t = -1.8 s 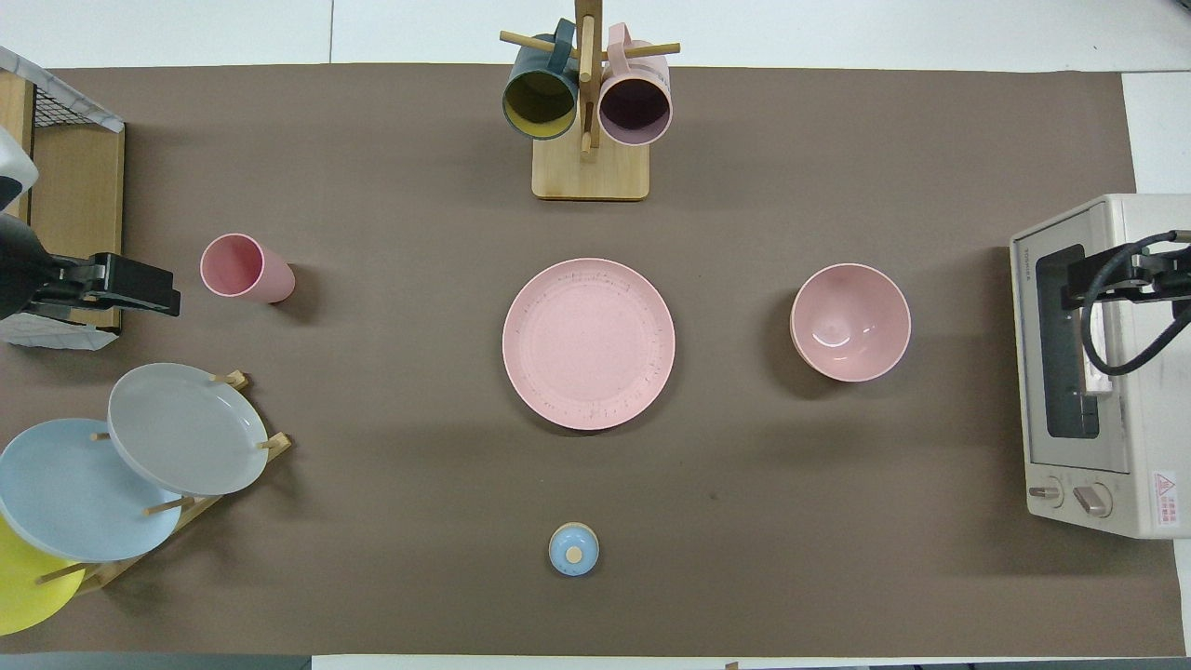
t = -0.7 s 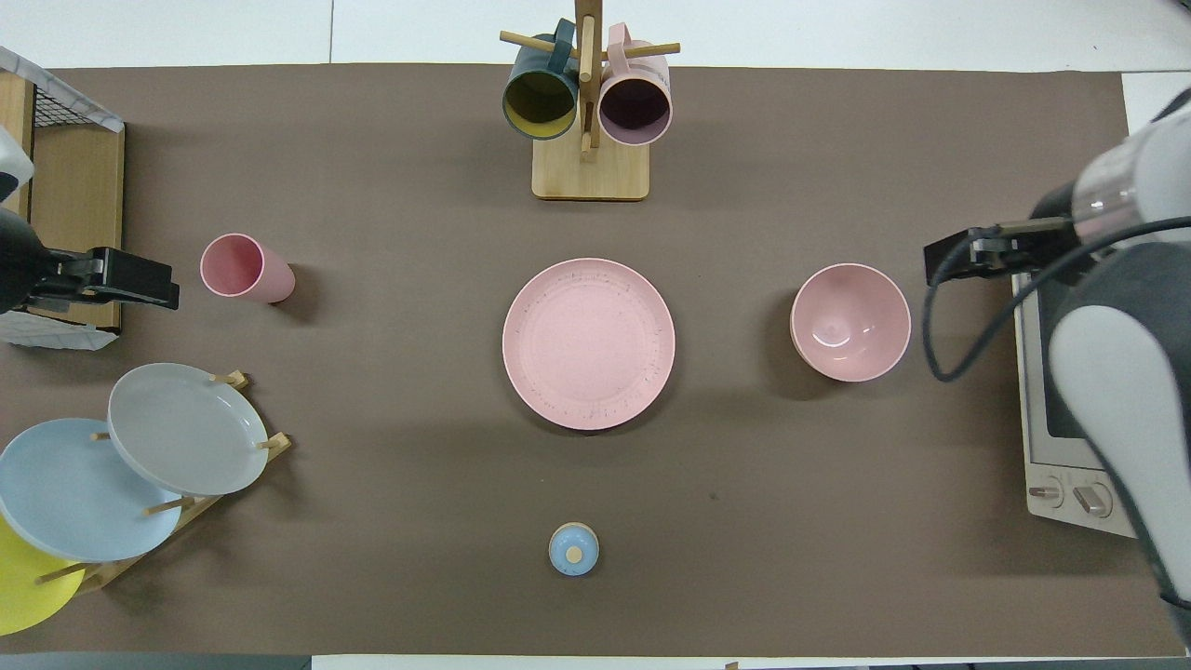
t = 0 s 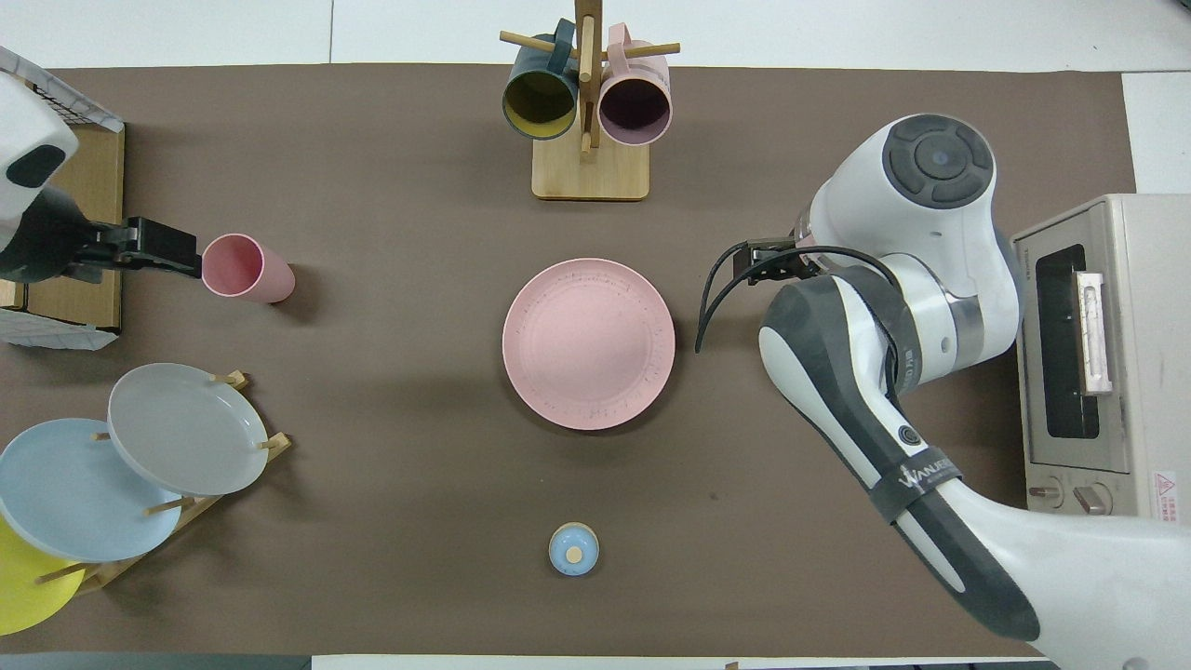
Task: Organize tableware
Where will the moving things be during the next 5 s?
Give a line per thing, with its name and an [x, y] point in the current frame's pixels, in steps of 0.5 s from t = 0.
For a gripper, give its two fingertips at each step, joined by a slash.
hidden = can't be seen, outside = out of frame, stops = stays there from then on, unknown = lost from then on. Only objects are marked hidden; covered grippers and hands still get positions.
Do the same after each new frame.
pink cup: [246, 268] [246, 268] [246, 268] [246, 268] [246, 268] [243, 266] [221, 252] [180, 242] [203, 246] [440, 283] hidden
pink bowl: hidden hidden hidden [635, 320] [615, 326] [588, 336] [588, 344] hidden [588, 344] stops
robot's left gripper: [207, 255]/[116, 260] [270, 228]/[195, 233] [291, 244]/[219, 249] [298, 251]/[229, 255] [298, 259]/[243, 262] [269, 262]/[265, 263] [247, 245]/[243, 245] [196, 234]/[191, 234] [312, 236]/[307, 237] [543, 279]/[539, 280] [600, 312]/[596, 313]
robot's right gripper: [822, 291]/[751, 291] [815, 327]/[752, 326] [793, 328]/[783, 328] [685, 303]/[682, 303] [533, 322]/[530, 322] [540, 342]/[537, 342] [539, 348]/[537, 348] [590, 311]/[536, 310] [897, 232]/[803, 232] [998, 284]/[901, 280] [1083, 310]/[986, 299]

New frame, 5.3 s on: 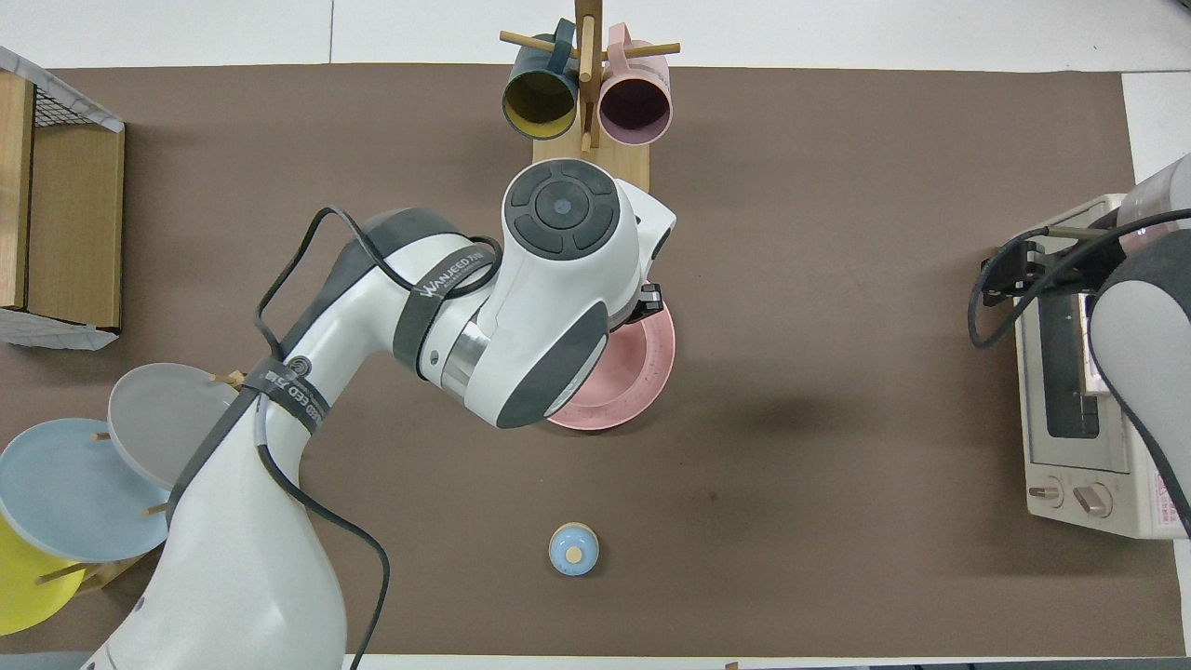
robot's left gripper: [605, 321]/[601, 322] [614, 337]/[611, 338] [616, 341]/[612, 341] [629, 335]/[591, 341] [541, 286]/[458, 304] [248, 273]/[151, 277] [191, 321]/[96, 316] [178, 327]/[79, 322] [192, 329]/[89, 335] [178, 319]/[74, 326] [169, 315]/[64, 323]
robot's right gripper: [1086, 306]/[990, 296] [1116, 294]/[1020, 288] [1123, 297]/[1027, 289] [1132, 298]/[1036, 289] [1137, 301]/[1041, 291] [1146, 296]/[1049, 285] [1142, 297]/[1045, 286] [1169, 287]/[1067, 276] [1181, 290]/[1077, 279] stops

